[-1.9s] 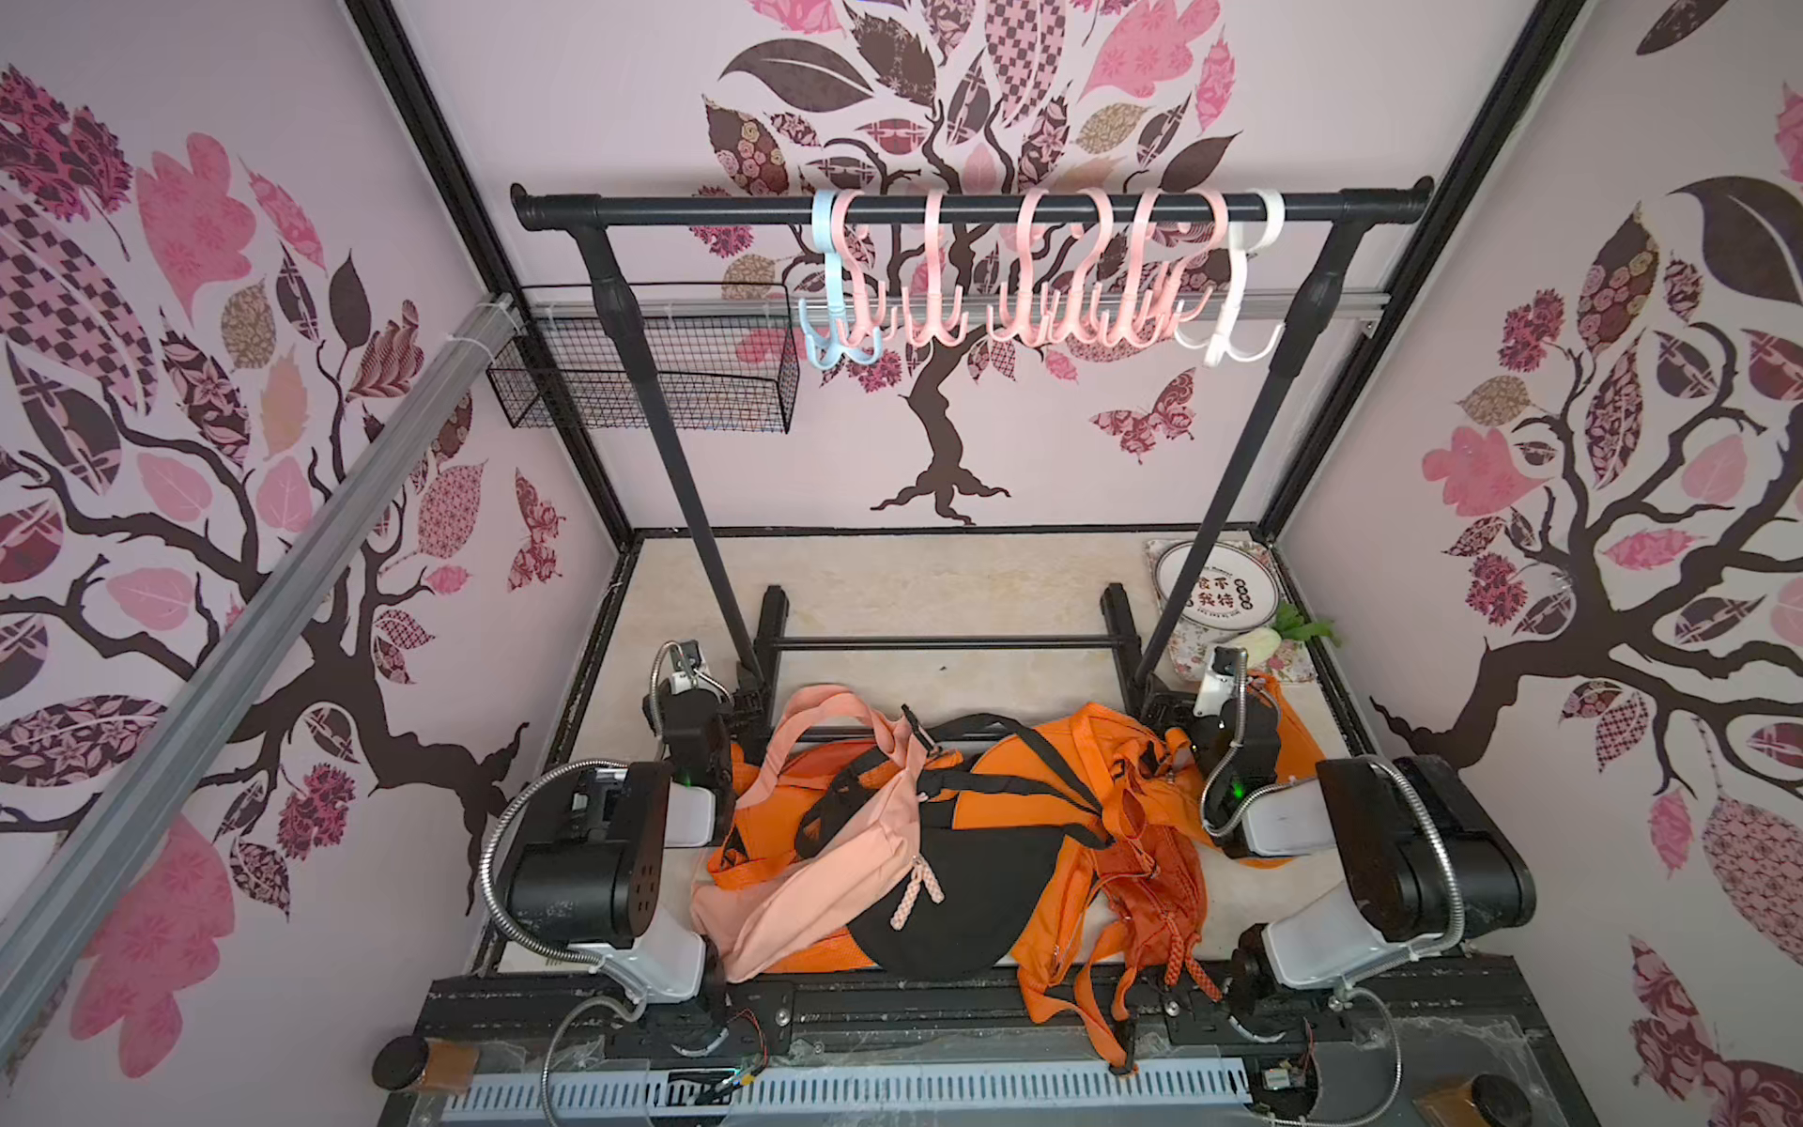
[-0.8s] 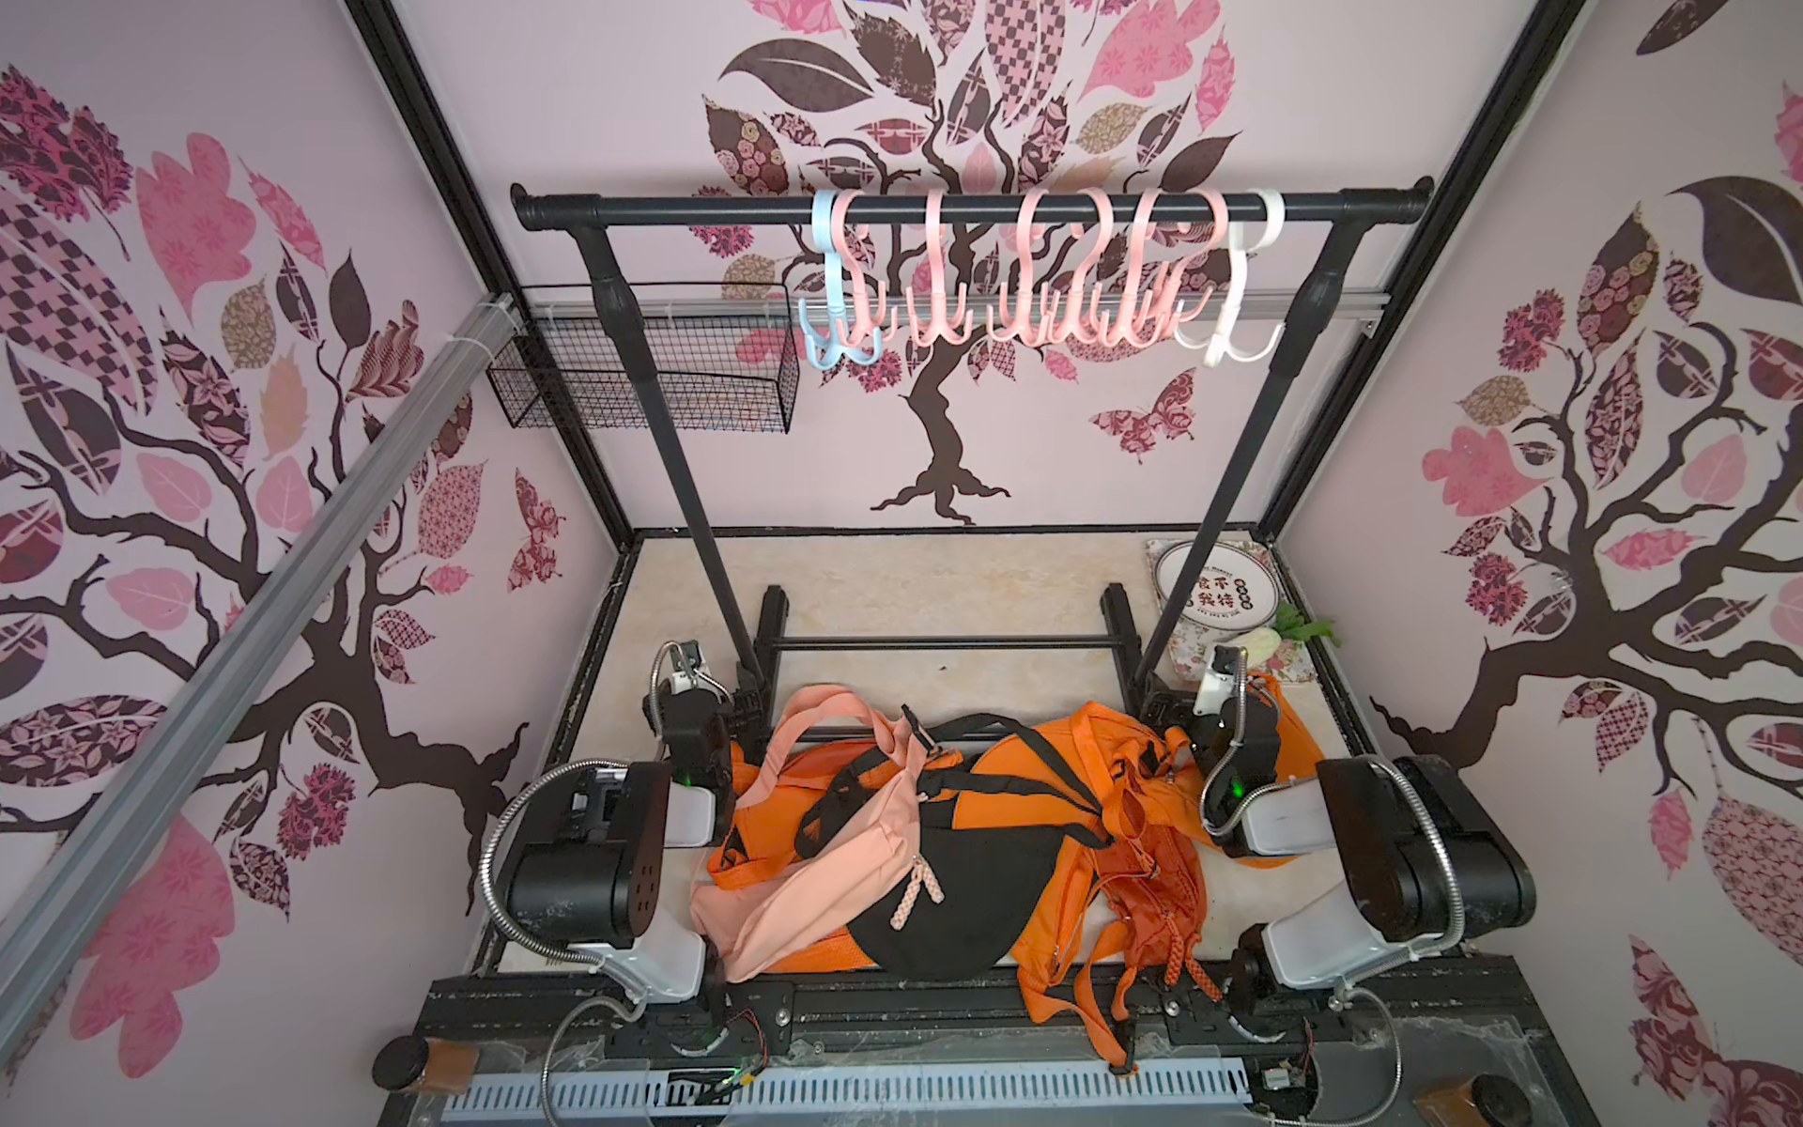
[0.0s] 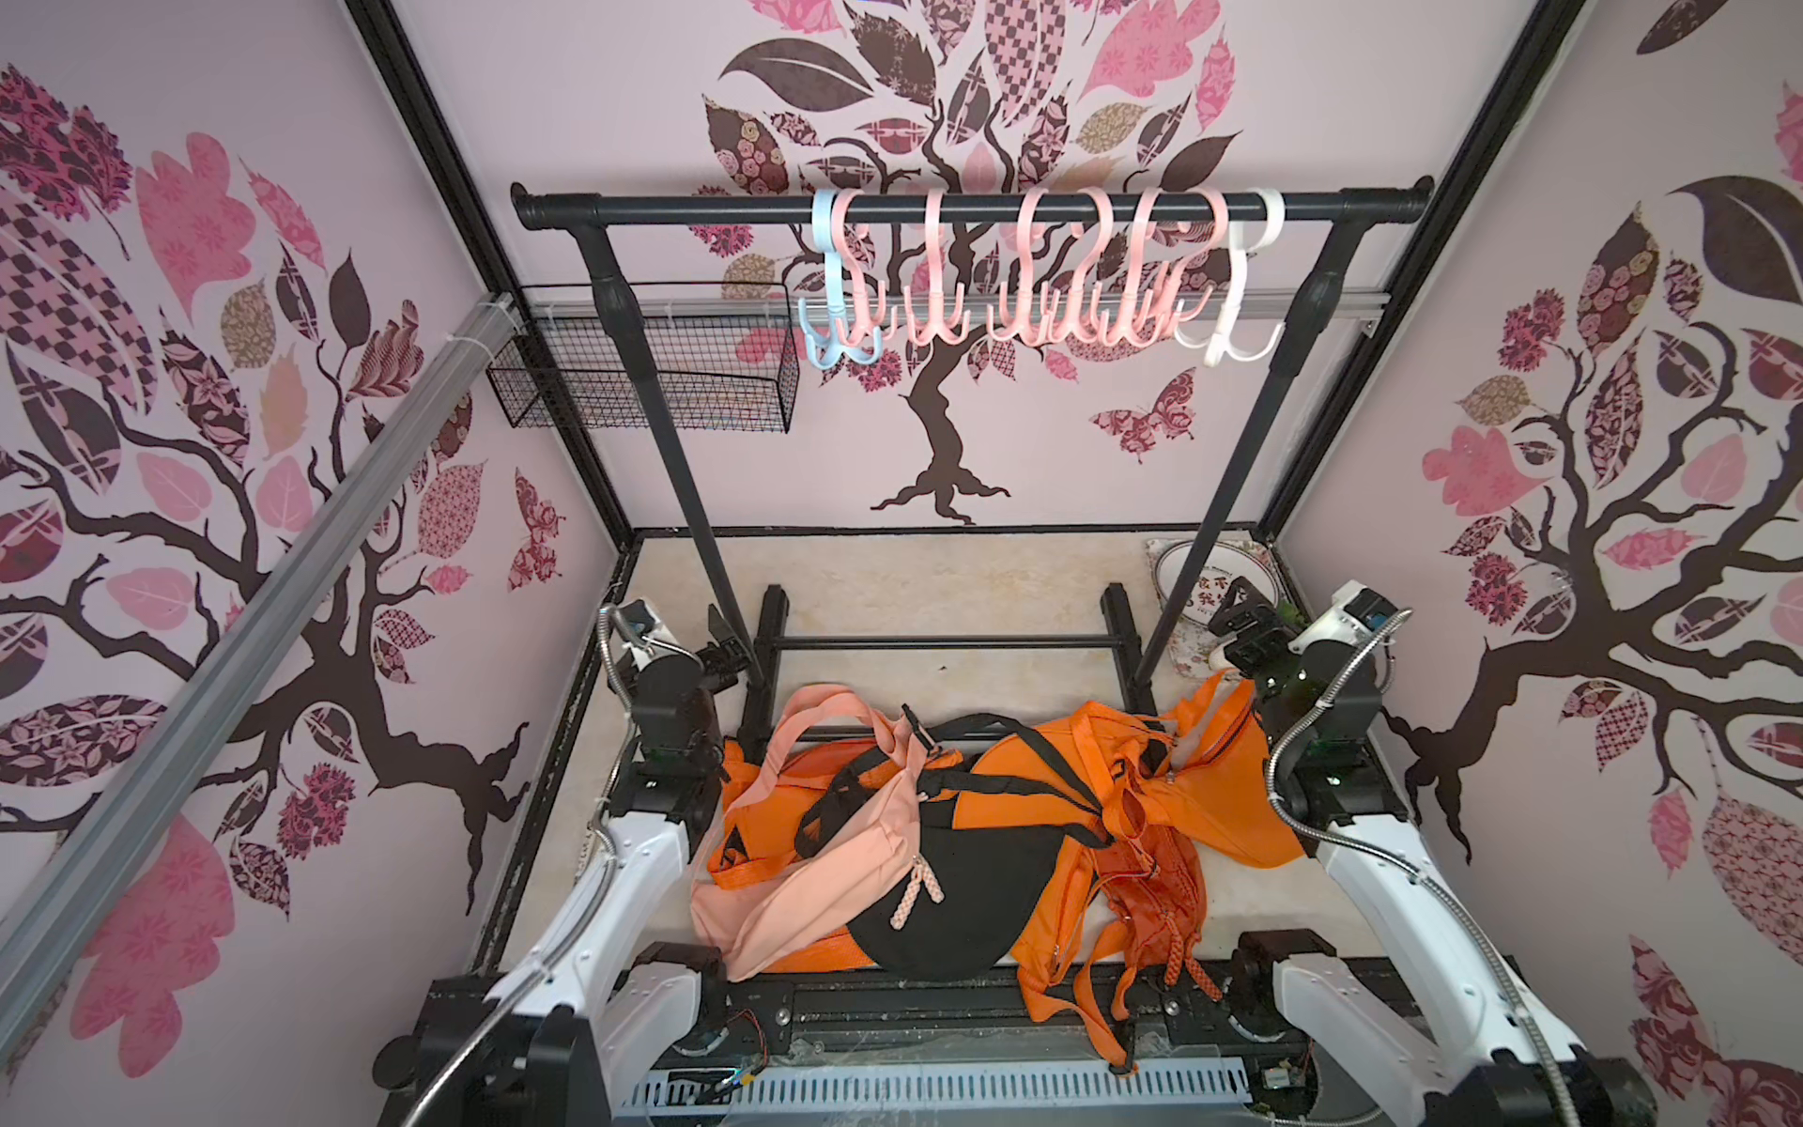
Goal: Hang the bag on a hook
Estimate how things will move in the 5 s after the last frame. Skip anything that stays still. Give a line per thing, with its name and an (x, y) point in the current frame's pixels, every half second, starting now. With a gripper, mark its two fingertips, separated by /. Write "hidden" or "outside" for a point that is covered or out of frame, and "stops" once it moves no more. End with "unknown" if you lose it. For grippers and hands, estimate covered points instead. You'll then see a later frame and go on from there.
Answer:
orange crescent bag: (1217, 772) (1217, 772) (1217, 772) (1217, 772) (1180, 755) (1103, 729) (1061, 755) (1051, 784) (1012, 800) (1000, 802) (997, 800)
robot's left gripper: (640, 635)/(712, 604) (693, 657)/(770, 643) (706, 704)/(786, 701) (718, 707)/(797, 709) (740, 708)/(815, 716) (814, 702)/(873, 738) (830, 683)/(885, 728) (914, 725)/(960, 771) (913, 735)/(959, 783) (798, 703)/(869, 731) (762, 694)/(838, 715)
robot's right gripper: (1234, 581)/(1290, 619) (1093, 647)/(1150, 667) (1116, 754)/(1161, 767) (1120, 752)/(1135, 756) (1156, 684)/(1156, 685) (1151, 573)/(1151, 573) (1067, 649)/(1068, 649) (1111, 802)/(1113, 803) (1104, 740)/(1149, 750) (1090, 711)/(1143, 719) (1101, 713)/(1105, 713)

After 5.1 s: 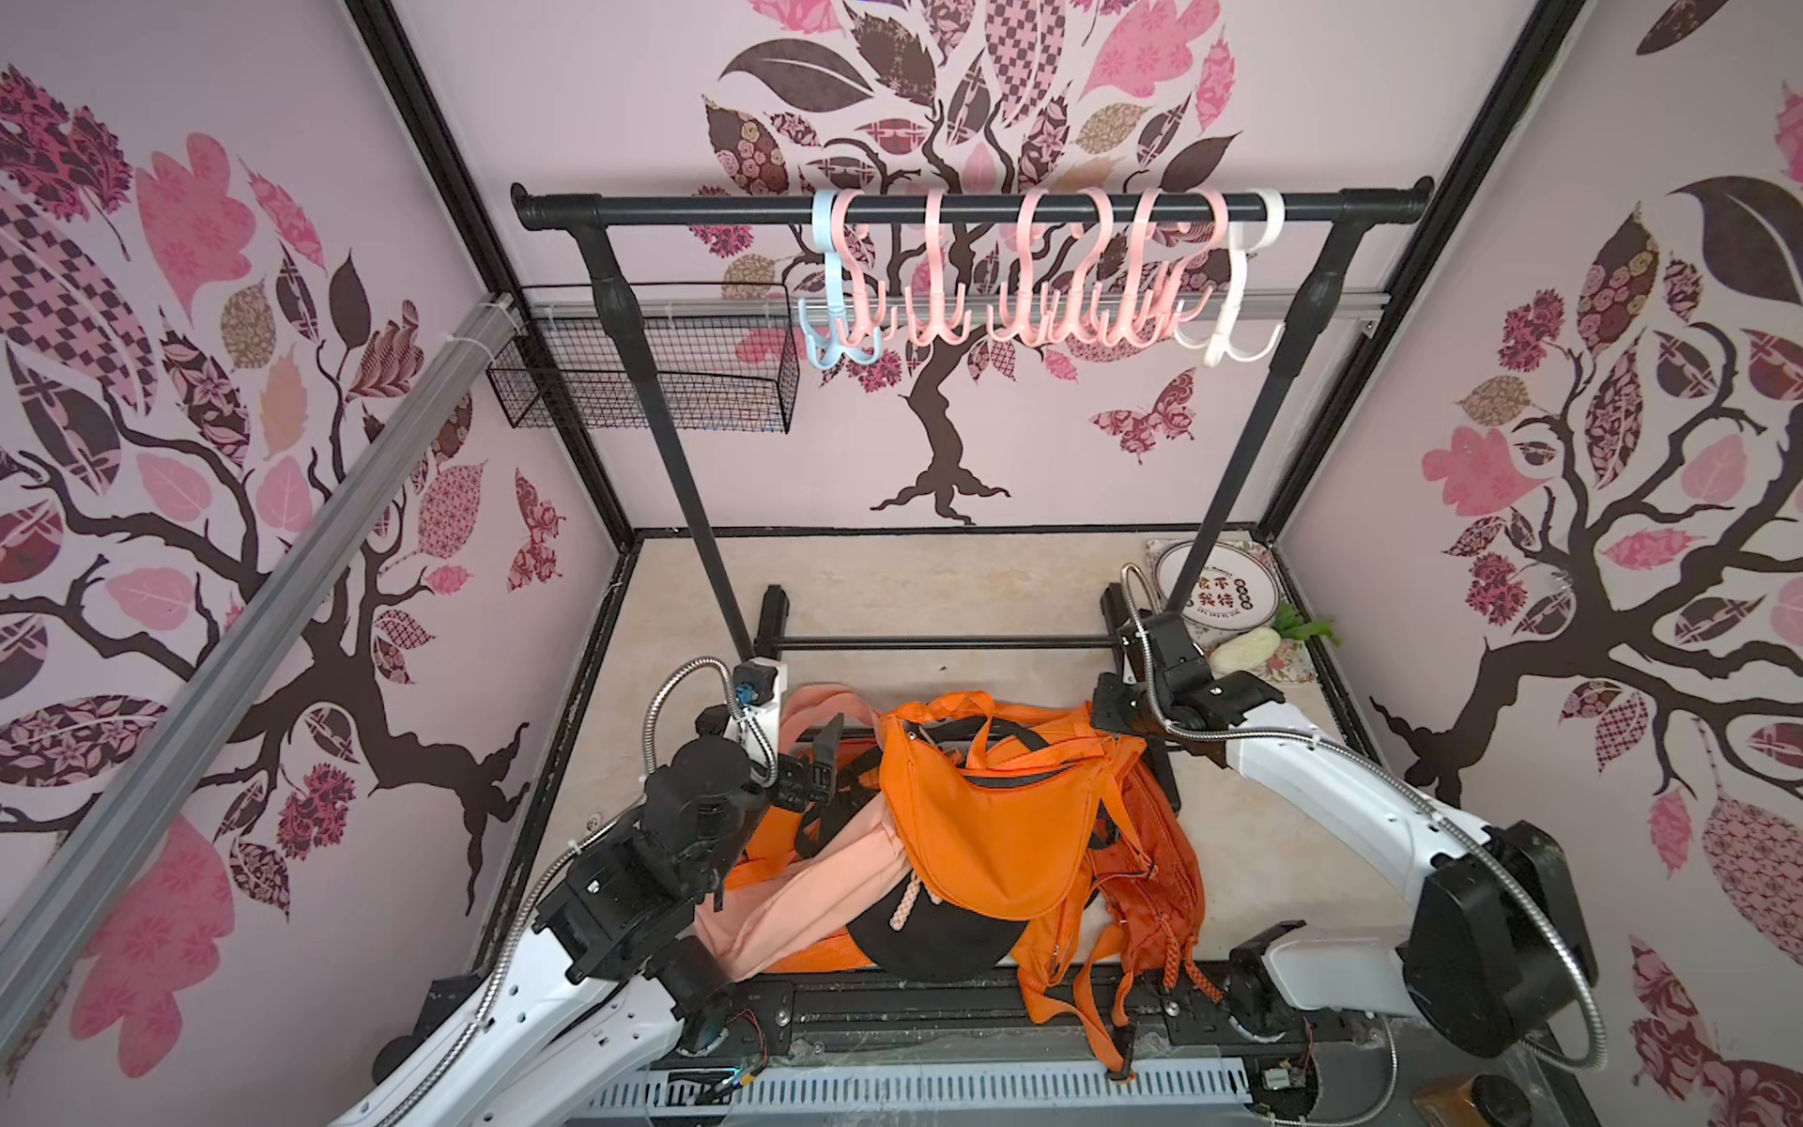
orange crescent bag: (997, 800) (1031, 789) (1040, 797) (1055, 820) (1071, 833) (1074, 833) (1070, 822) stops
robot's left gripper: (762, 694)/(839, 717) (835, 682)/(899, 732) (926, 673)/(977, 732) (1025, 703)/(1070, 772) (1035, 674)/(1080, 722) (1038, 680)/(1039, 682) (969, 684)/(970, 684) stops
robot's right gripper: (1103, 704)/(1103, 704) (1091, 637)/(1091, 637) (1077, 673)/(1077, 673) (1092, 708)/(1092, 708) (1117, 746)/(1117, 746) (1113, 734)/(1113, 733) (1121, 689)/(1143, 660) (1062, 694)/(1088, 666) (1025, 698)/(1072, 661) (1004, 698)/(1047, 657) (1004, 675)/(1037, 651)

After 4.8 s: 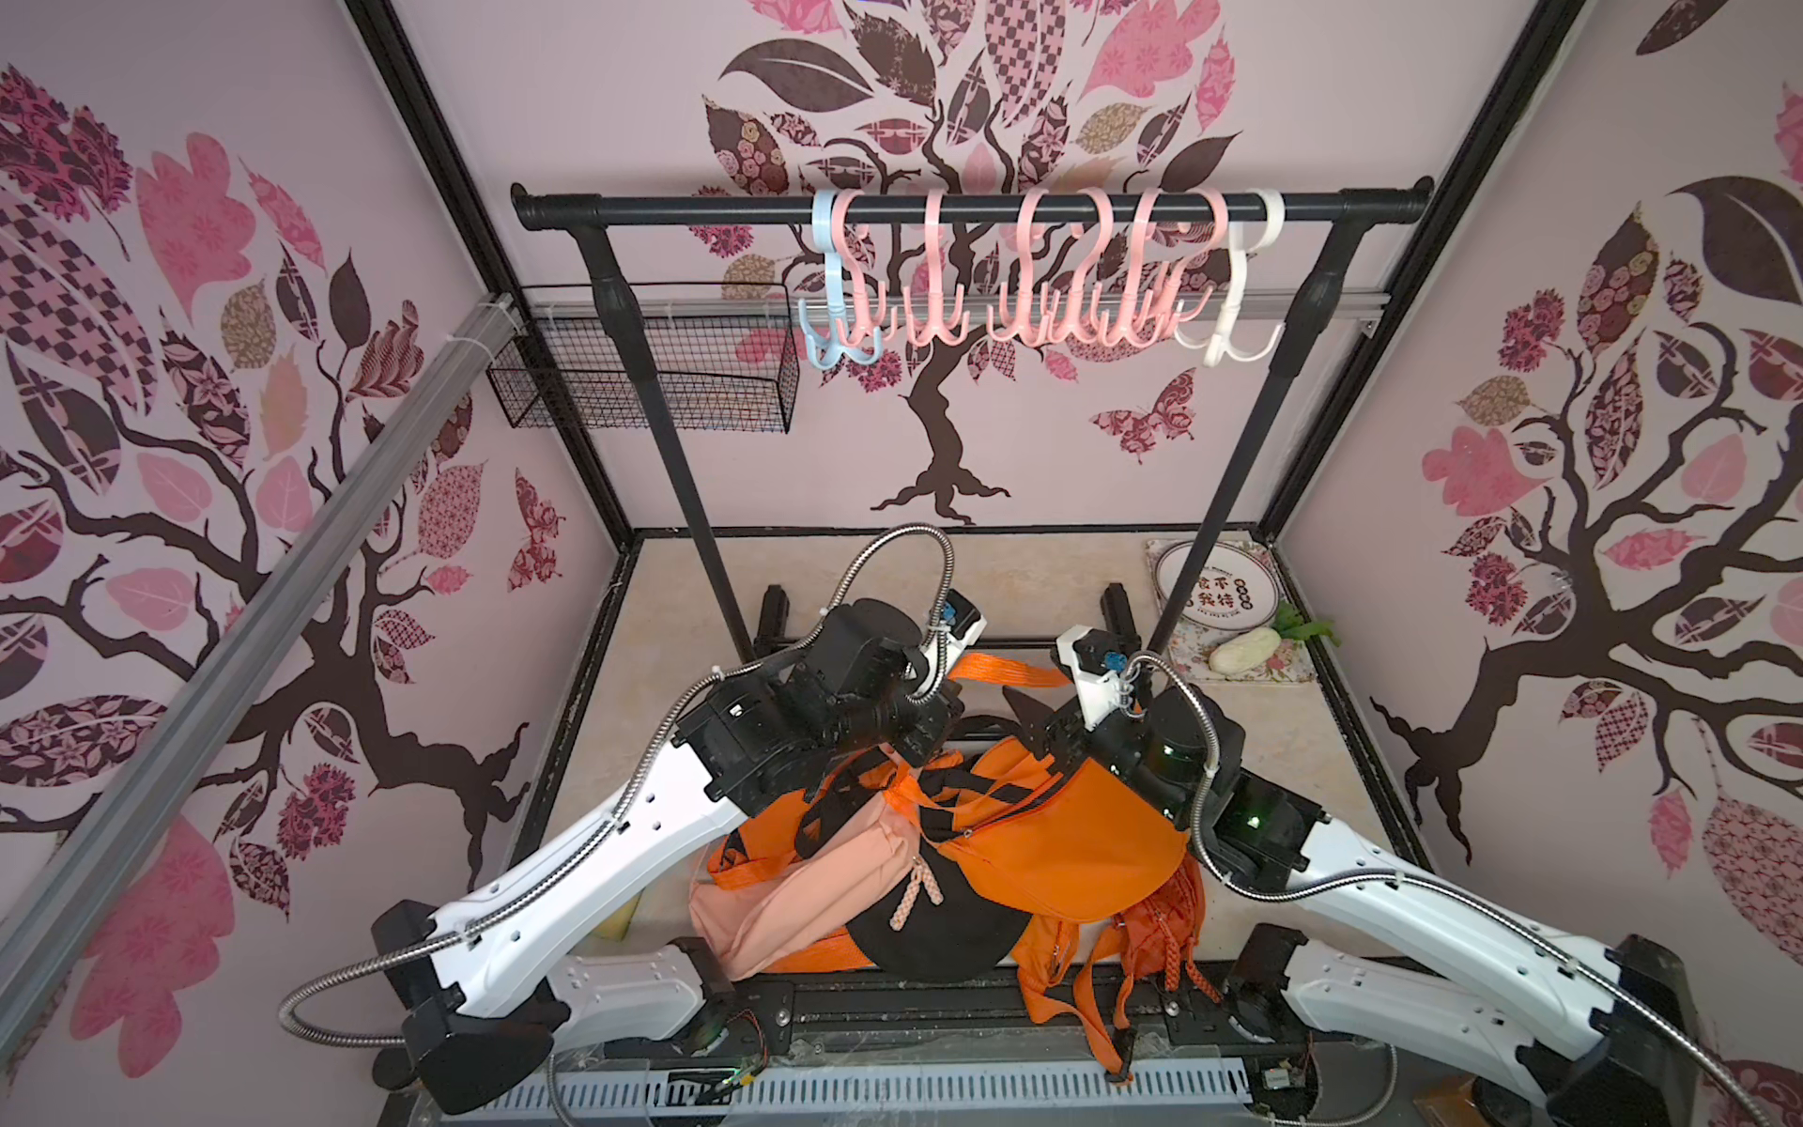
orange crescent bag: (1065, 811) (1065, 811) (1066, 811) (1071, 811) (1072, 811) (1090, 773) (1096, 623) (1178, 588) (1173, 564) (1153, 579) (1133, 596)
robot's left gripper: (956, 685)/(956, 685) (966, 700)/(966, 700) (976, 703)/(987, 715) (998, 717)/(1020, 746) (994, 722)/(1020, 757) (1012, 685)/(1012, 685) (1084, 464)/(1084, 464) (1120, 452)/(1120, 452) (1140, 450)/(1140, 450) (1132, 460)/(1132, 460) (1129, 486)/(1129, 486)
robot's right gripper: (1001, 691)/(1045, 656) (1013, 663)/(1025, 654) (1051, 632)/(1051, 632) (1066, 641)/(1066, 641) (1066, 638)/(1067, 637) (1093, 608)/(1094, 607) (1203, 418)/(1204, 418) (1224, 327)/(1224, 327) (1255, 304)/(1256, 304) (1226, 324)/(1227, 324) (1205, 362)/(1205, 362)

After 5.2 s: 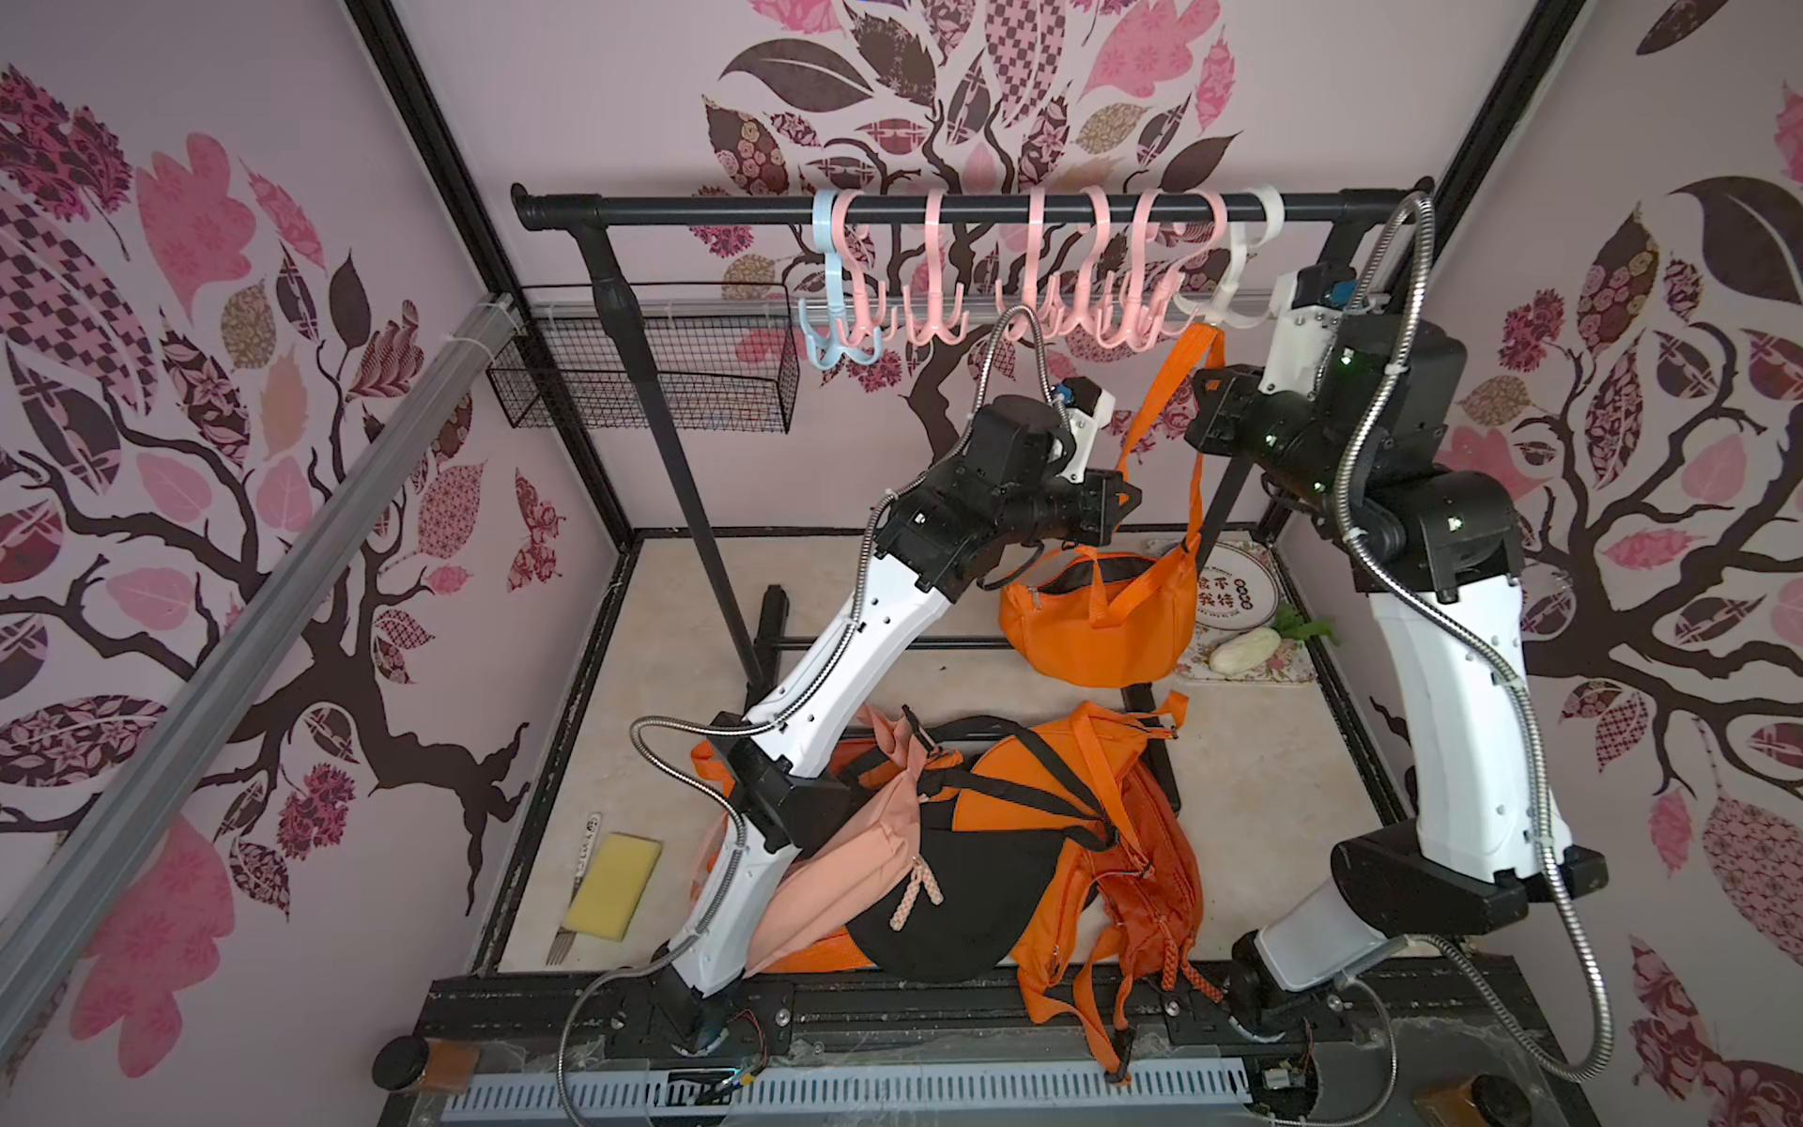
orange crescent bag: (1110, 583) (1147, 614) (1121, 614) (1110, 592) (1113, 586) (1113, 597) (1118, 612) (1144, 671) (1152, 671) (1087, 544) (1113, 659)
white hook: (1231, 273) (1248, 276) (1248, 276) (1251, 282) (1251, 282) (1251, 282) (1258, 289) (1296, 324) (1254, 287) (1240, 282) (1237, 293)
blue hook: (834, 296) (834, 296) (834, 296) (834, 296) (834, 296) (834, 296) (828, 306) (797, 355) (806, 293) stops
pink hook: (1031, 282) (1025, 276) (1023, 279) (1011, 282) (1011, 282) (1014, 282) (939, 287) (913, 330) (921, 287) (958, 282) (947, 282)
robot's left gripper: (1133, 493)/(1133, 493) (1139, 505)/(1139, 506) (1079, 503)/(1129, 520) (1067, 494)/(1124, 515) (1087, 458)/(1143, 477) (1083, 437)/(1140, 458) (1029, 466)/(1102, 513) (1016, 538)/(1080, 595) (1045, 519)/(1112, 567) (1056, 509)/(1128, 525) (1069, 497)/(1135, 488)
robot's right gripper: (1198, 374)/(1199, 374) (1217, 386)/(1217, 386) (1217, 409)/(1218, 409) (1205, 414)/(1215, 416) (1206, 391)/(1231, 395) (1210, 373)/(1253, 379) (1253, 399)/(1325, 402) (1166, 479)/(1229, 477) (1157, 448)/(1221, 446) (1149, 450)/(1213, 449) (1139, 453)/(1202, 449)

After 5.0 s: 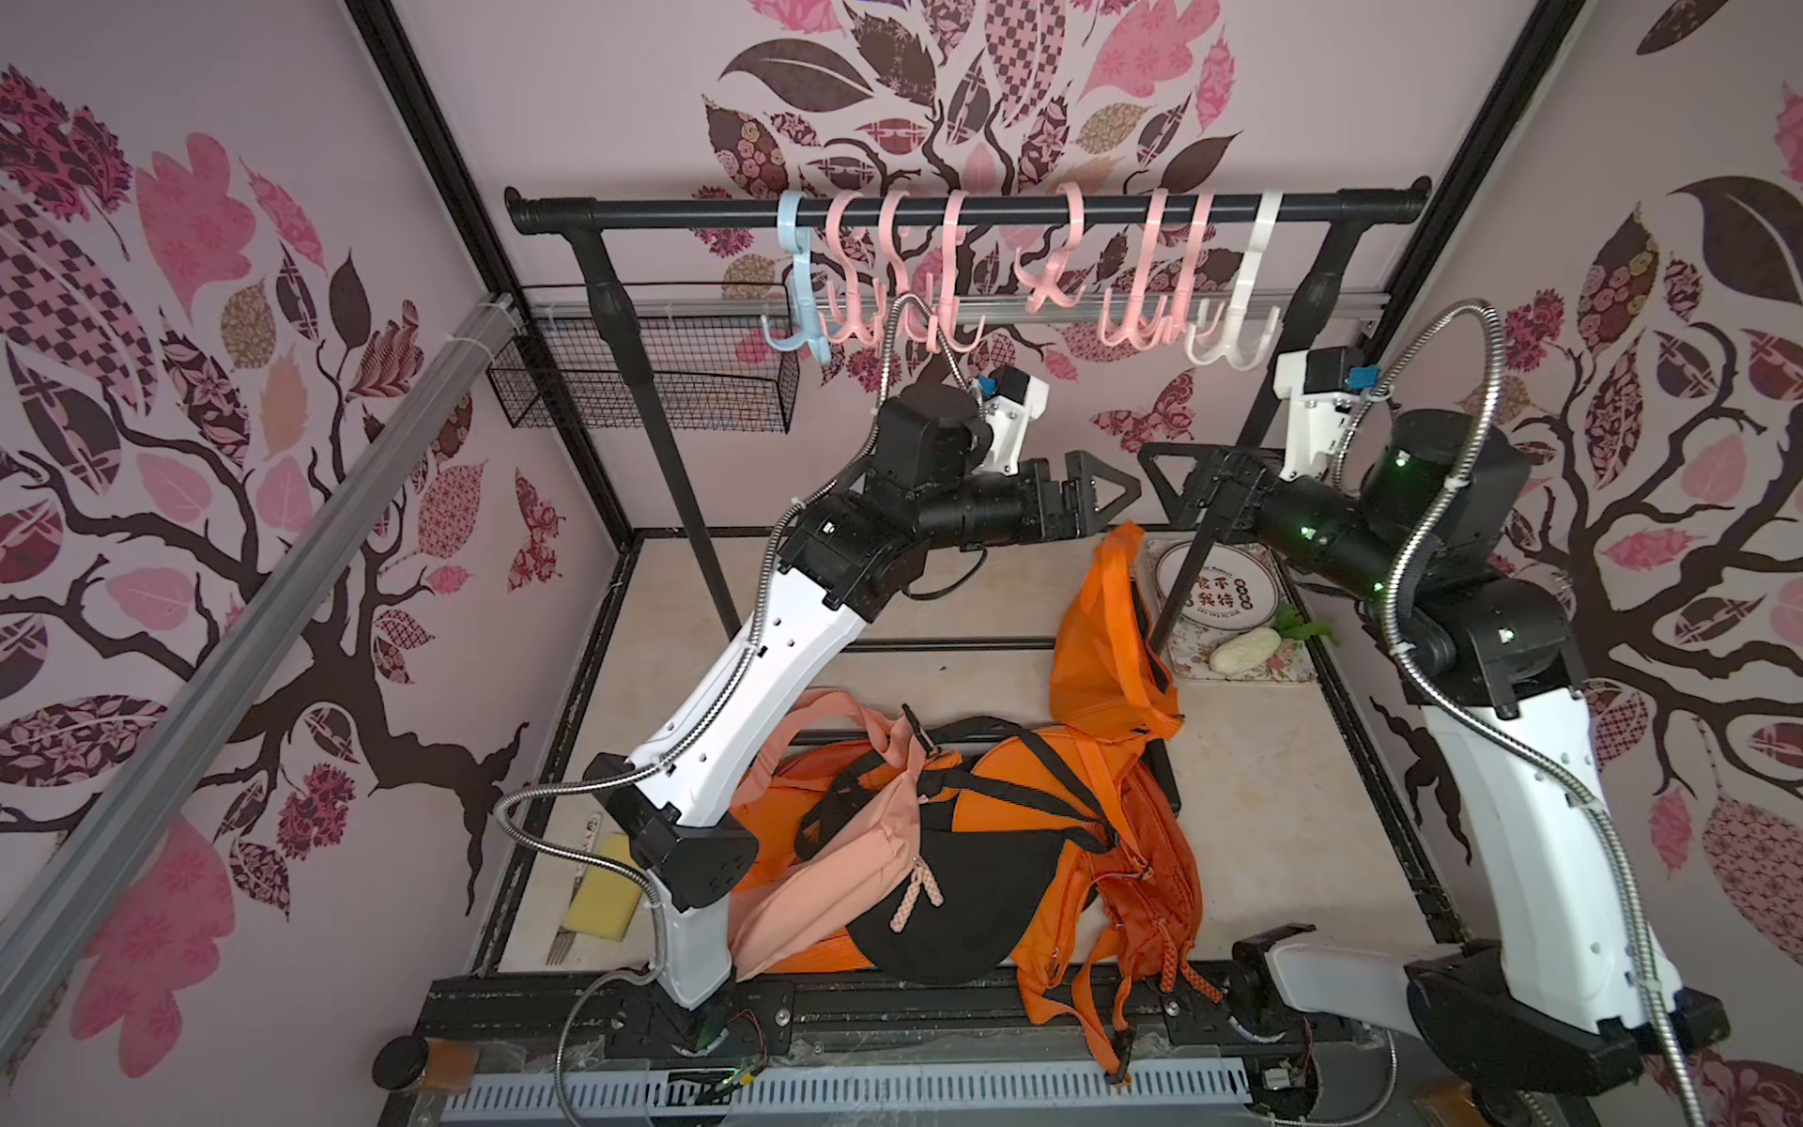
pink hook: (947, 282) (949, 282) (935, 277) (962, 282) (981, 285) (985, 285) (989, 285) (953, 283) (917, 282) (896, 282) (896, 282)
robot's left gripper: (1069, 497)/(1135, 488) (1084, 472)/(1149, 478) (1108, 438)/(1175, 464) (1114, 445)/(1176, 449) (1172, 425)/(1224, 448) (1195, 415)/(1243, 454) (1141, 456)/(1195, 440) (1076, 478)/(1120, 425) (1088, 464)/(1146, 431) (989, 607)/(1056, 636) (889, 661)/(960, 704)
robot's right gripper: (1139, 453)/(1202, 449) (1139, 445)/(1204, 439) (1131, 457)/(1196, 454) (1121, 474)/(1186, 470) (1102, 487)/(1165, 480) (1102, 488)/(1165, 479) (1115, 482)/(1156, 478) (1139, 374)/(1173, 366) (1097, 408)/(1137, 397) (1150, 550)/(1210, 545) (1134, 719)/(1189, 734)

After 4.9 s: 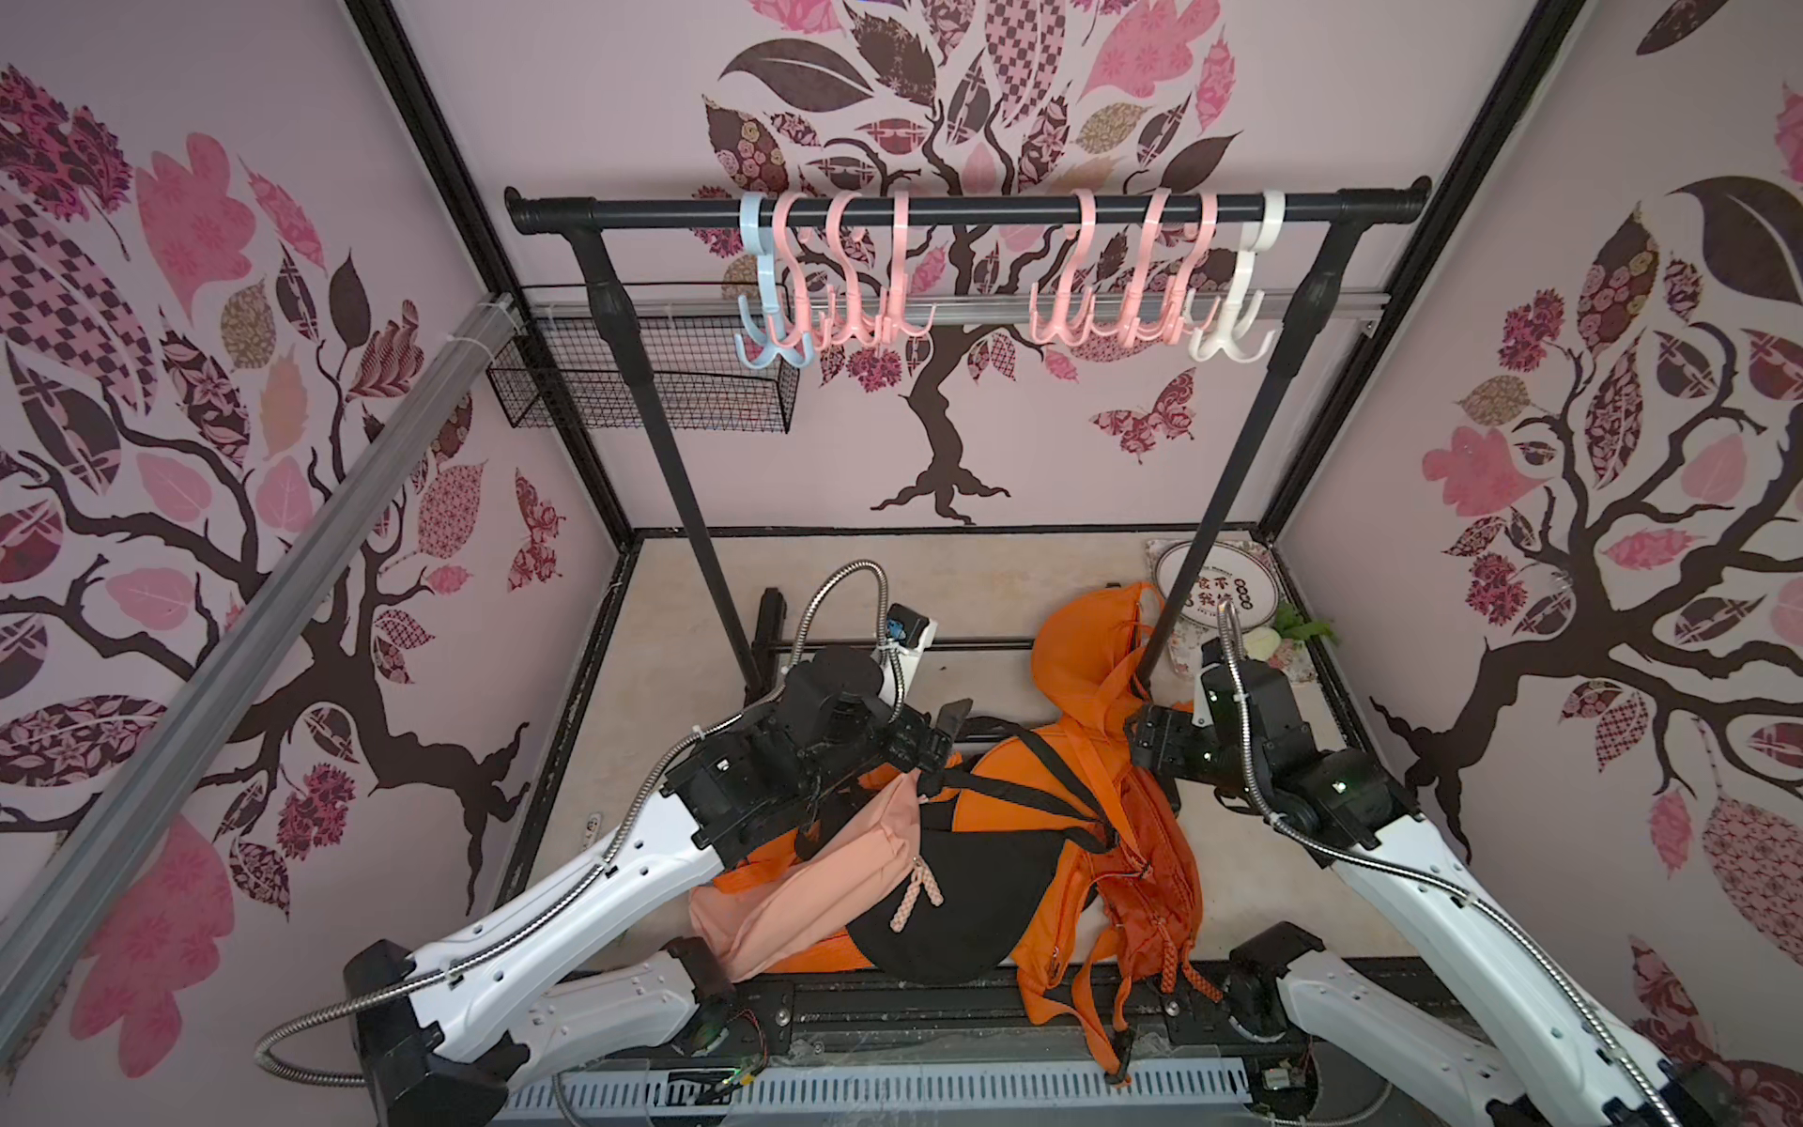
orange crescent bag: (1116, 668) (1116, 668) (1116, 668) (1116, 668) (1103, 666) (1086, 694) (1080, 708) stops
robot's left gripper: (899, 656)/(969, 699) (880, 662)/(950, 707) (876, 660)/(946, 705) (876, 660)/(946, 705) (885, 666)/(952, 714) (945, 659)/(1006, 723) (991, 629)/(1048, 700) (1044, 640)/(1092, 716) (1066, 627)/(1116, 695) (1106, 676)/(1134, 732) (1104, 640)/(1118, 661)
robot's right gripper: (1126, 720)/(1186, 729) (1140, 692)/(1188, 711) (1157, 690)/(1206, 713) (1154, 681)/(1173, 689) (1146, 674)/(1146, 674) (1166, 586)/(1166, 586) (1153, 580)/(1153, 580) (1151, 611)/(1151, 611) (1150, 637)/(1150, 637) (1158, 640)/(1158, 640) (1160, 655)/(1160, 655)

